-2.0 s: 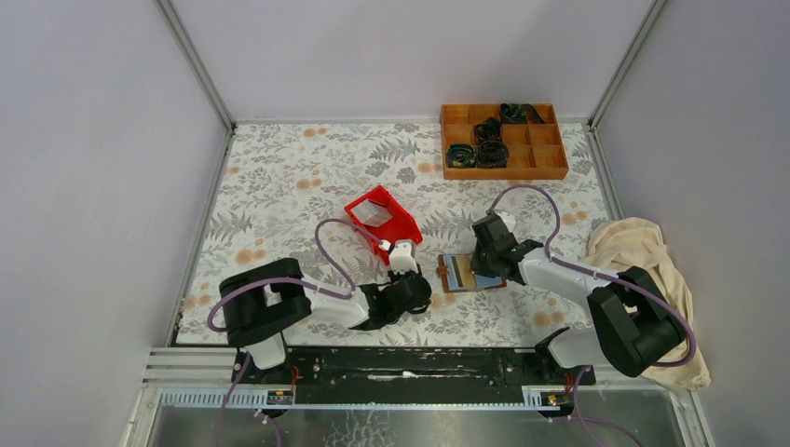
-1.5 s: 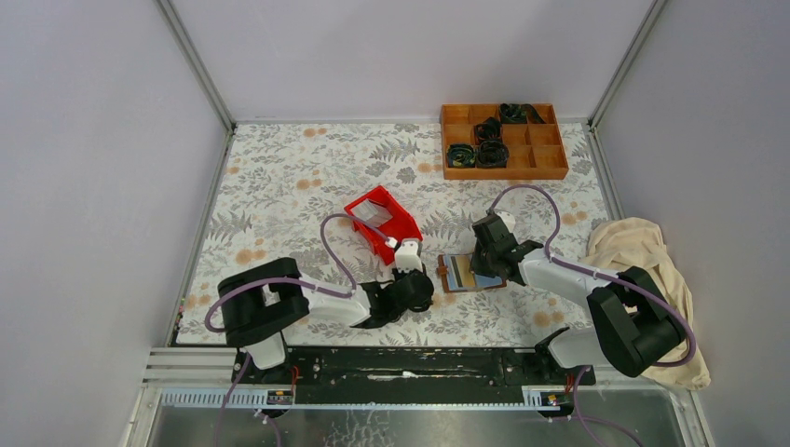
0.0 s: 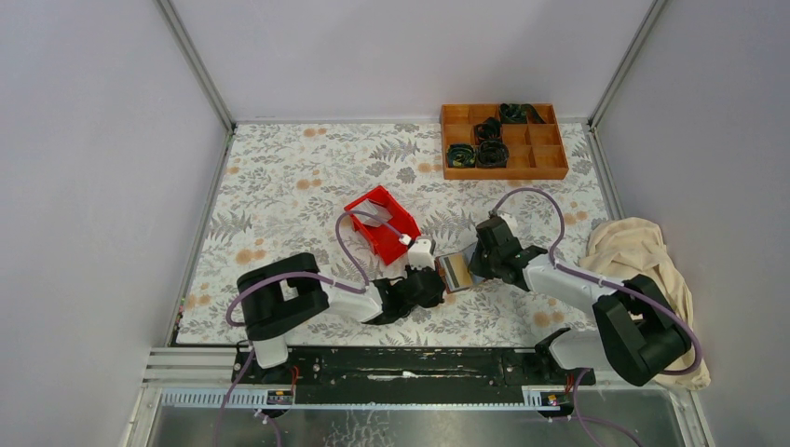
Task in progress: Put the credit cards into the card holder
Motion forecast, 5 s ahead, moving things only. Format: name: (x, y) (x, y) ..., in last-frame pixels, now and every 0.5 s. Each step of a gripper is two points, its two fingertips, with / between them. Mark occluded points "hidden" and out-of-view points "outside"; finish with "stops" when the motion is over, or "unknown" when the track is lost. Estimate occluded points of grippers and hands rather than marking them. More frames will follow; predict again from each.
robot's left gripper: (442, 283)/(442, 283) (439, 281)/(440, 282) (407, 263)/(434, 263) (364, 247)/(388, 239) (345, 242)/(365, 229) (341, 248)/(357, 235) (347, 251)/(357, 241) (356, 245)/(365, 235) (356, 246)/(366, 237) (356, 243)/(365, 233) (347, 235)/(358, 225)
robot's right gripper: (469, 267)/(469, 267) (471, 266)/(471, 266) (453, 234)/(475, 236) (398, 206)/(418, 202) (367, 204)/(383, 199) (361, 204)/(376, 199) (365, 205)/(377, 201) (366, 205)/(372, 203) (363, 208)/(367, 206) (365, 200)/(365, 200) (373, 197)/(373, 197)

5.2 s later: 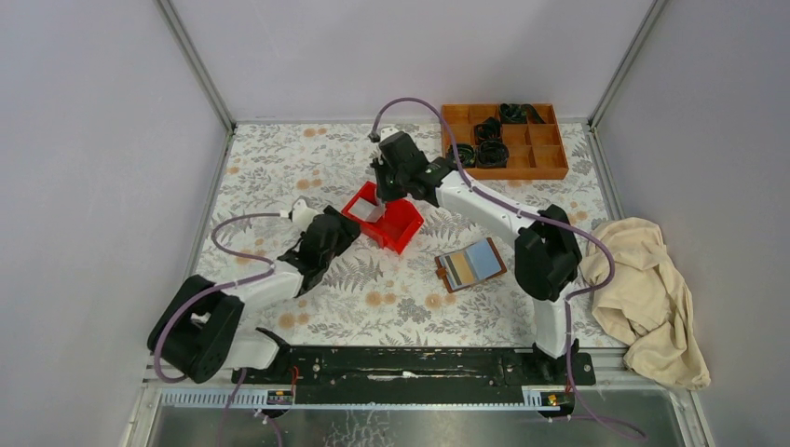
silver credit card: (379, 206) (402, 215) (429, 268) (429, 290) (424, 301) (427, 300) (436, 291) (445, 280) (452, 270) (446, 269) (443, 267)
robot's left gripper: (343, 234)/(357, 221) (353, 228)/(372, 219) (396, 248)/(412, 255) (415, 271)/(421, 283) (421, 286)/(424, 293) (428, 291)/(428, 291) (431, 278)/(431, 278) (447, 266)/(447, 266) (450, 266)/(450, 266) (445, 267)/(445, 267) (442, 263)/(442, 263)
robot's right gripper: (379, 194)/(379, 194) (406, 203)/(406, 203) (436, 257)/(436, 257) (437, 280)/(437, 280) (428, 284)/(428, 284) (435, 279)/(435, 279) (454, 254)/(470, 253) (499, 241)/(499, 241) (511, 246)/(511, 246) (501, 266)/(501, 266) (488, 266)/(488, 266)

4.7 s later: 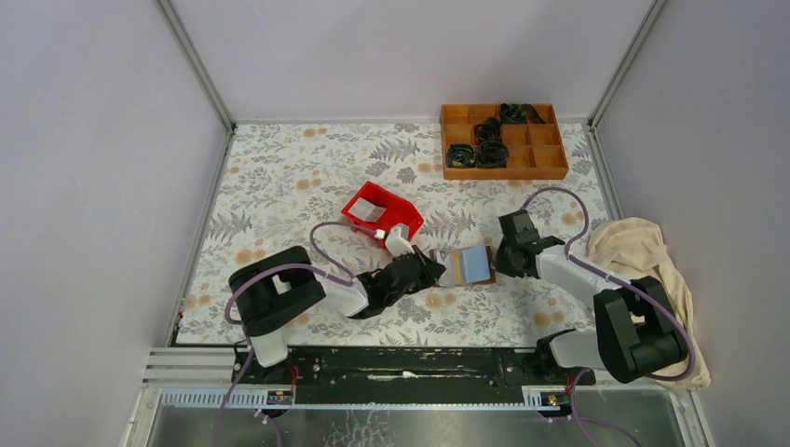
brown card holder: (463, 267) (450, 266) stops
robot's right gripper: (496, 268)/(496, 268) (483, 265)/(483, 265) (481, 264)/(481, 264) stops

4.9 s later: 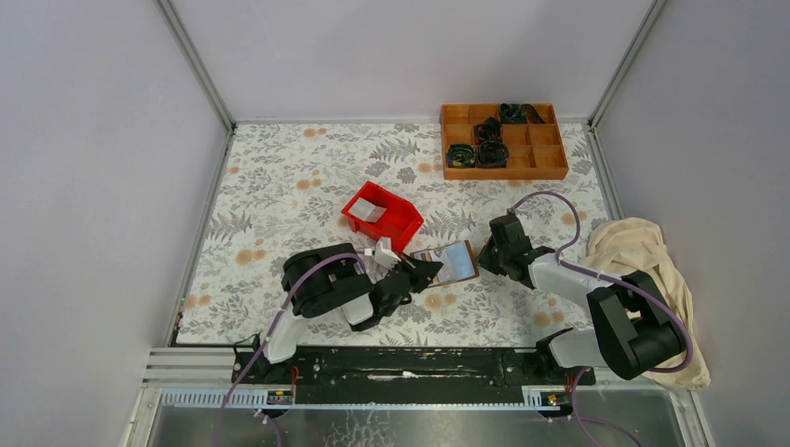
robot's left gripper: (438, 260)/(438, 260) (441, 260)/(441, 260) (447, 259)/(447, 259) (449, 260)/(457, 254) (445, 262)/(462, 254) (435, 263)/(460, 256) (433, 265)/(456, 260) (439, 265)/(458, 261) (441, 265)/(461, 262) (437, 261)/(462, 254) (429, 259)/(457, 253)
robot's right gripper: (477, 261)/(477, 261) (477, 261)/(477, 261) (477, 261)/(477, 261) (477, 261)/(477, 261) (477, 261)/(477, 261) (476, 261)/(476, 261) (474, 265)/(474, 265) (468, 267)/(468, 267) (459, 271)/(459, 271) stops

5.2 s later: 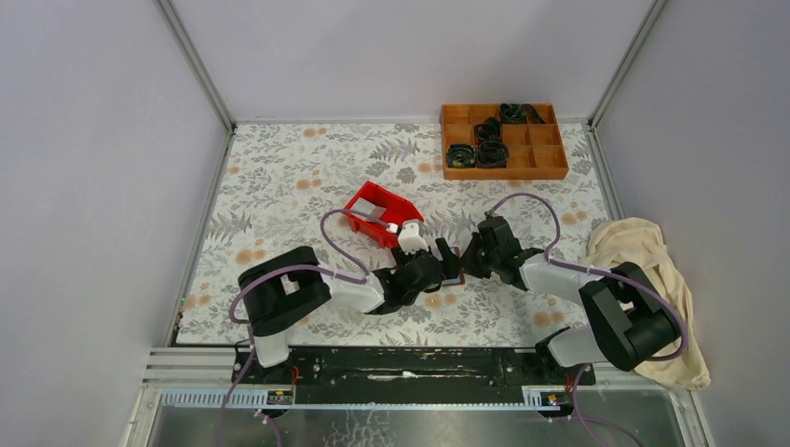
robot's left gripper: (425, 261)/(454, 256) (409, 264)/(436, 261) (414, 262)/(424, 261) (423, 262)/(423, 262) (428, 261)/(428, 261) (432, 263)/(432, 263) (436, 262)/(436, 262) (438, 261)/(438, 261) (439, 260)/(439, 260) (436, 260)/(439, 260) (423, 258)/(443, 260)
robot's right gripper: (455, 267)/(455, 267) (455, 266)/(455, 266) (455, 266)/(455, 266) (454, 265)/(454, 265) (454, 265)/(454, 265) (462, 268)/(462, 268) (473, 273)/(473, 273) (469, 269)/(469, 269) (469, 269)/(469, 269) (469, 268)/(470, 268) (465, 265)/(485, 270)

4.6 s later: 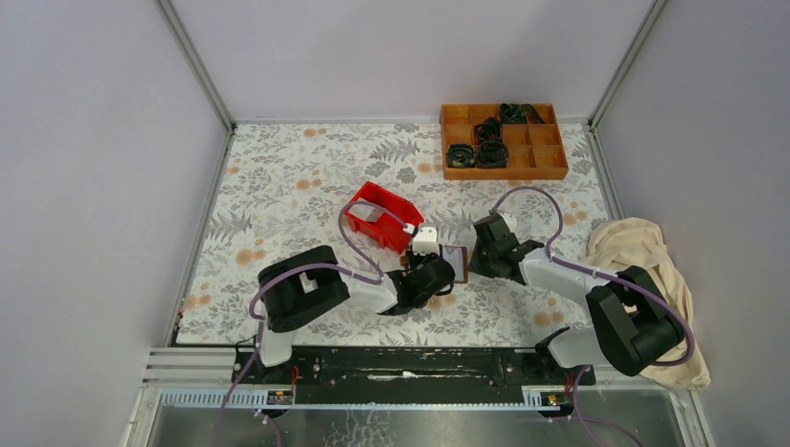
robot's left gripper: (432, 259)/(440, 259) (420, 256)/(450, 260) (384, 242)/(414, 237) (354, 245)/(376, 231) (339, 252)/(359, 233) (334, 256)/(352, 236) (341, 249)/(358, 227) (348, 242)/(366, 220) (346, 240)/(364, 218) (336, 236)/(354, 213) (332, 235)/(351, 212)
robot's right gripper: (469, 267)/(473, 268) (462, 257)/(483, 260) (446, 215)/(464, 215) (390, 185)/(406, 180) (372, 196)/(384, 189) (364, 202)/(375, 196) (361, 202)/(370, 197) (365, 198)/(370, 196) (368, 196)/(370, 195) (373, 196)/(374, 196) (384, 186)/(384, 186)

